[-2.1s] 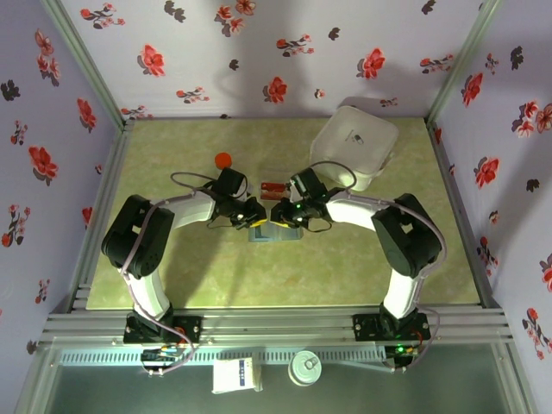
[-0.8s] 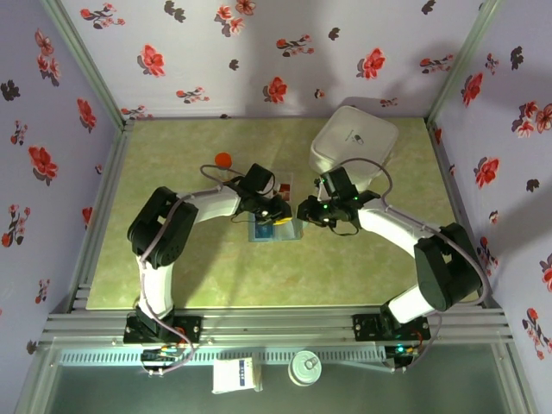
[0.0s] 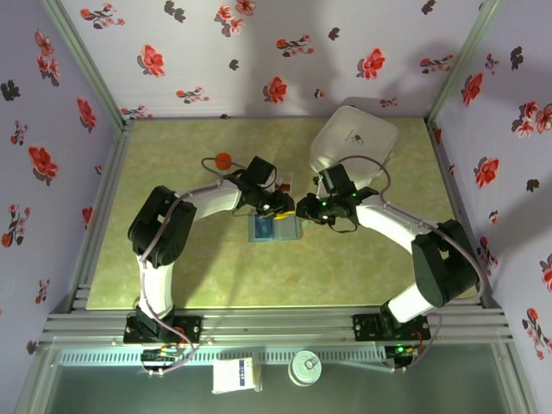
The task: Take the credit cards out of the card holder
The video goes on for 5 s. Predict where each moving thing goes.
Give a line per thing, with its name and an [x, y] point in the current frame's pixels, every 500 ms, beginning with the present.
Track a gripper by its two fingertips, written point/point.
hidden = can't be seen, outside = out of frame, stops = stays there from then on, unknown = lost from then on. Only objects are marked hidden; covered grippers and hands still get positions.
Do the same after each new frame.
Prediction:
robot's left gripper: [288, 214]/[293, 211] [266, 214]/[271, 211] [252, 218]/[256, 215] [255, 221]/[255, 221] stops
robot's right gripper: [298, 213]/[304, 215] [285, 211]/[291, 213] [267, 215]/[273, 217] [267, 217]/[273, 218] [267, 222]/[273, 223] [267, 223]/[273, 224] [268, 222]/[272, 224] [267, 223]/[272, 225] [267, 223]/[272, 225] [269, 224]/[275, 225] [271, 223]/[277, 225]

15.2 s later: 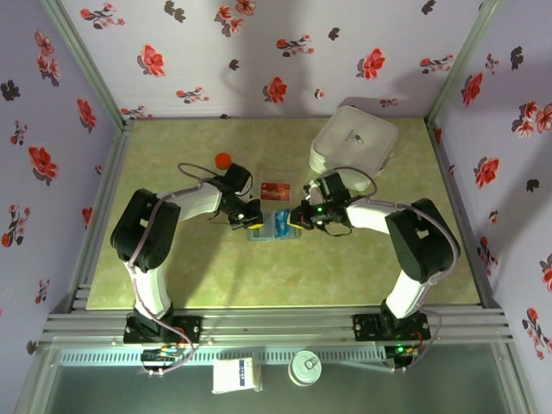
blue credit card: [283, 223] [282, 222] [281, 221] [280, 223] [278, 223] [277, 223] [276, 224] [275, 223] [282, 211] [289, 201] [288, 190]
robot's left gripper: [261, 225]/[261, 225] [260, 217]/[260, 217] [252, 224]/[253, 224] stops
robot's right gripper: [289, 222]/[289, 222] [294, 222]/[294, 222] [286, 219]/[286, 219] [285, 219]/[285, 219] [281, 218]/[282, 218] [280, 219]/[282, 219] [279, 220]/[281, 220] [281, 220]/[281, 220] [285, 209]/[285, 209] [290, 197]/[290, 197] [294, 196]/[294, 196]

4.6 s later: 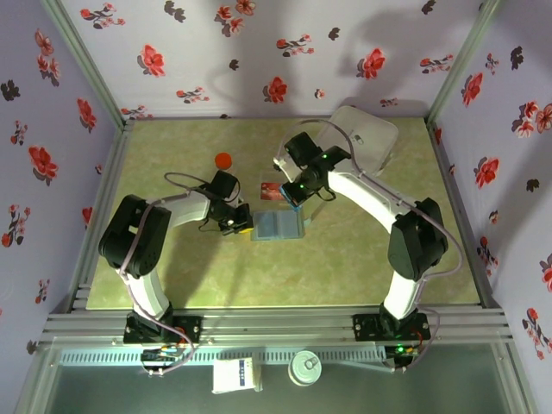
blue credit card: [290, 198] [287, 188] [282, 174] [280, 171] [279, 173] [278, 176] stops
robot's left gripper: [252, 228]/[252, 228] [250, 226]/[250, 226] [246, 221]/[247, 221] [241, 222]/[242, 221] [240, 222]/[241, 221] [240, 222]/[241, 221] [242, 220]/[243, 220] [248, 224]/[248, 224] [252, 226]/[252, 226] stops
robot's right gripper: [292, 196]/[292, 196] [292, 193]/[293, 192] [284, 171]/[284, 171] [283, 168]/[283, 168] [283, 173]/[284, 169] [280, 164]/[283, 159] [281, 168]/[285, 164] [277, 196]/[281, 195] [278, 212]/[282, 212] [270, 220]/[277, 221] [265, 221]/[270, 222]

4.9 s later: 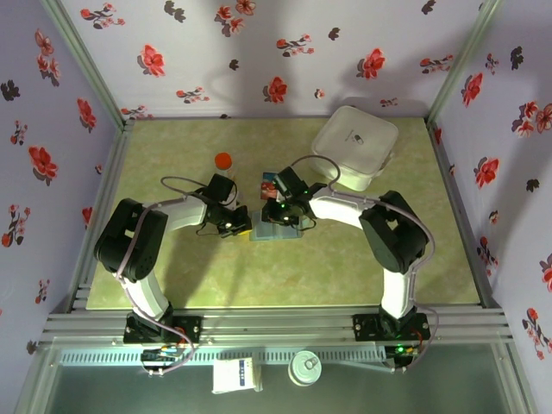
robot's left gripper: [251, 230]/[251, 230] [250, 230]/[250, 230] [249, 229]/[249, 229] [255, 217]/[257, 216] [258, 222]/[262, 220] [263, 220]/[266, 218] [270, 218]/[272, 216] [285, 215]/[289, 213] [286, 216]/[291, 214] [268, 220]/[272, 218] [253, 221]/[255, 220]
robot's right gripper: [265, 219]/[270, 220] [269, 223]/[275, 224] [271, 224]/[276, 224] [272, 223]/[277, 224] [275, 223]/[278, 224] [275, 224]/[278, 224] [281, 211]/[285, 212] [299, 211]/[303, 212] [300, 211]/[305, 212] [284, 216]/[289, 217] [269, 216]/[274, 217]

